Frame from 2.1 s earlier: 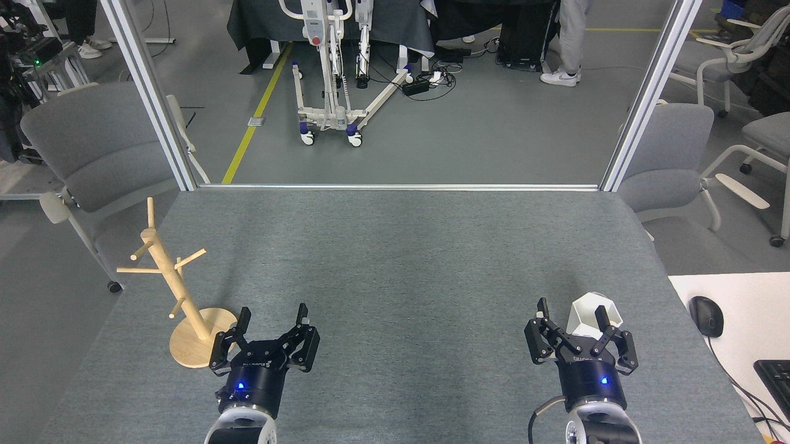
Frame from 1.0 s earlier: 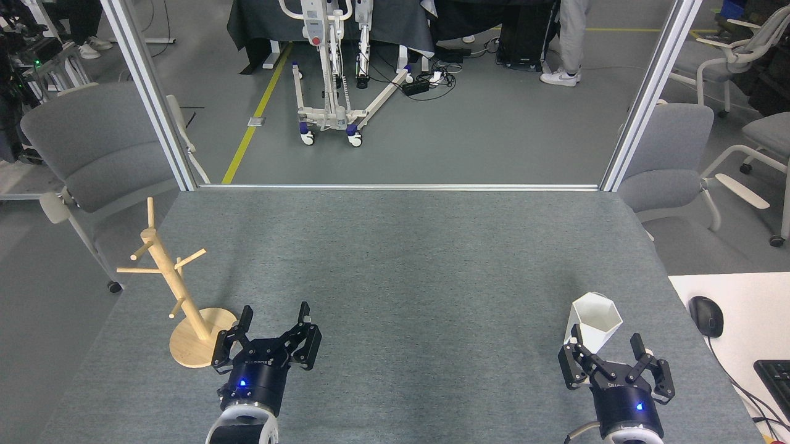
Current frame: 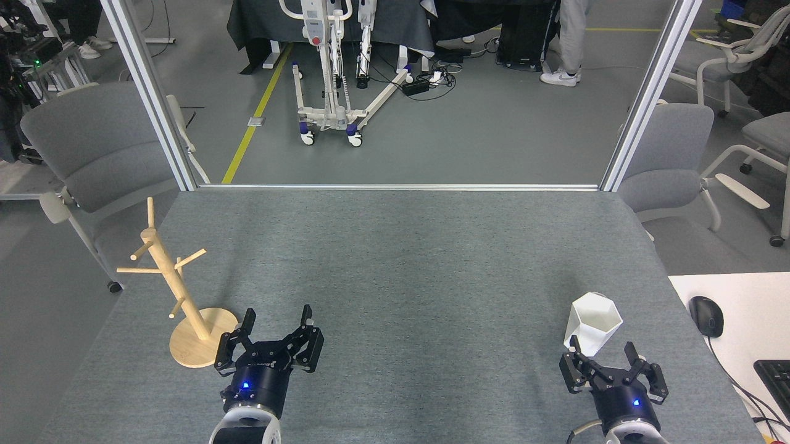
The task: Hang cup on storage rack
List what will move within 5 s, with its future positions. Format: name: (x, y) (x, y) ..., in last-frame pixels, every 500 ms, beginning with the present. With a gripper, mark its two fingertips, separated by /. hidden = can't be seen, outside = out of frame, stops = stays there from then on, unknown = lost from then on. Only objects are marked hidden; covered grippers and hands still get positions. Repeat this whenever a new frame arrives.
white hexagonal cup: (592, 324) (592, 324) (592, 324) (592, 324) (592, 324) (592, 324) (591, 322) (590, 321) (589, 321) (587, 321) (598, 299)
robot's left gripper: (246, 308)/(298, 303) (247, 309)/(299, 304) (249, 312)/(300, 307) (250, 316)/(300, 311) (249, 312)/(300, 307) (248, 305)/(298, 299) (245, 302)/(296, 296) (241, 298)/(293, 292) (238, 294)/(291, 289) (239, 298)/(291, 294) (235, 291)/(289, 288)
robot's right gripper: (625, 346)/(574, 342) (631, 333)/(580, 328) (629, 329)/(579, 324) (625, 324)/(576, 319) (619, 318)/(571, 313) (614, 316)/(567, 312) (612, 311)/(566, 307) (612, 308)/(567, 304) (608, 308)/(566, 304) (589, 304)/(579, 303) (587, 298)/(582, 298)

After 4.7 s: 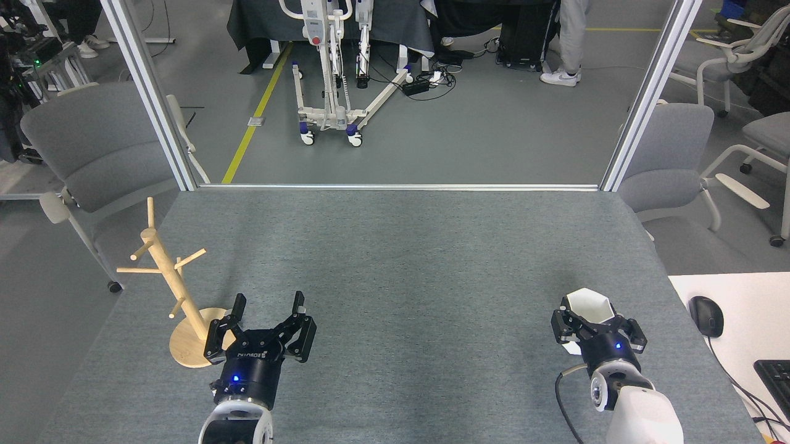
white hexagonal cup: (586, 321) (608, 281) (584, 242) (530, 217) (480, 228) (462, 244) (453, 252) (442, 259) (427, 267) (414, 272) (410, 271)
robot's left gripper: (236, 293)/(290, 289) (236, 292)/(290, 289) (256, 298)/(309, 300) (349, 304)/(400, 332) (383, 259)/(430, 291) (411, 266)/(452, 305) (434, 266)/(471, 310) (428, 259)/(466, 299) (408, 260)/(446, 297) (395, 269)/(432, 302) (393, 262)/(426, 290)
robot's right gripper: (586, 303)/(580, 303) (596, 274)/(593, 274) (607, 212)/(605, 212) (529, 186)/(529, 186) (478, 206)/(478, 206) (463, 225)/(462, 225) (454, 234)/(454, 234) (446, 236)/(446, 236) (422, 253)/(422, 253) (413, 257)/(413, 257) (411, 260)/(411, 260)

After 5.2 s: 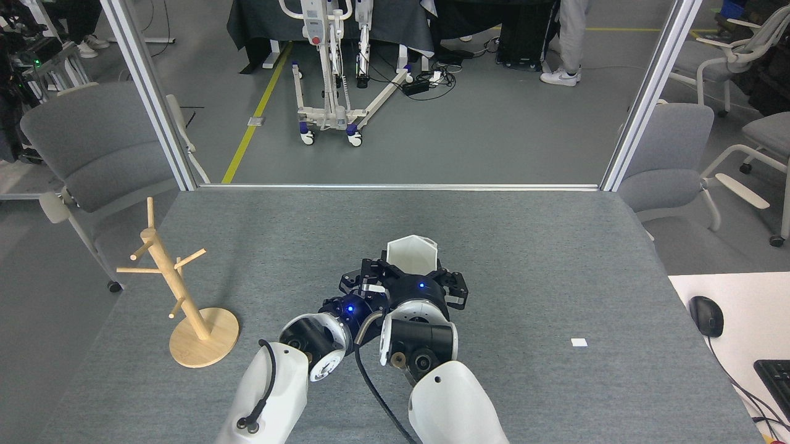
white hexagonal cup: (409, 271) (408, 269) (409, 255) (404, 269) (402, 282) (372, 295) (308, 319) (231, 348) (135, 358) (89, 339) (82, 313)
robot's left gripper: (407, 273)/(418, 282) (411, 279)/(411, 279) (410, 265)/(410, 265) (408, 281)/(408, 281) (406, 295)/(406, 295) (383, 299)/(383, 299) (310, 318)/(310, 318) (251, 349)/(251, 349) (157, 357)/(157, 357) (112, 342)/(112, 342) (100, 314)/(100, 314)
robot's right gripper: (411, 261)/(411, 261) (438, 271)/(382, 265) (437, 232)/(380, 227) (458, 200)/(399, 191) (626, 228)/(571, 218) (652, 311)/(596, 307) (631, 332)/(576, 330) (626, 334)/(571, 332) (624, 334)/(569, 332) (620, 333)/(566, 331) (618, 330)/(564, 328)

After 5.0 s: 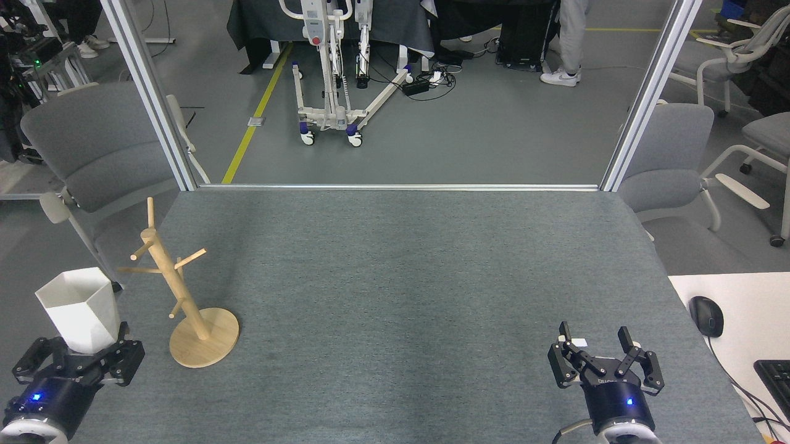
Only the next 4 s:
white hexagonal cup: (81, 311) (91, 298) (106, 295) (123, 295) (133, 295) (141, 299) stops
robot's left gripper: (101, 313)/(101, 313) (105, 302)/(105, 302) (124, 299)/(124, 299) (138, 302)/(138, 302) (111, 304)/(165, 309) (119, 317)/(172, 320) (174, 334)/(221, 336) (266, 291)/(312, 292) (291, 254)/(346, 256)
robot's right gripper: (618, 330)/(564, 328) (615, 323)/(561, 321) (609, 323)/(556, 321) (607, 319)/(554, 317) (608, 320)/(555, 318) (610, 319)/(557, 317) (609, 308)/(557, 307) (604, 295)/(552, 294) (594, 291)/(542, 289)

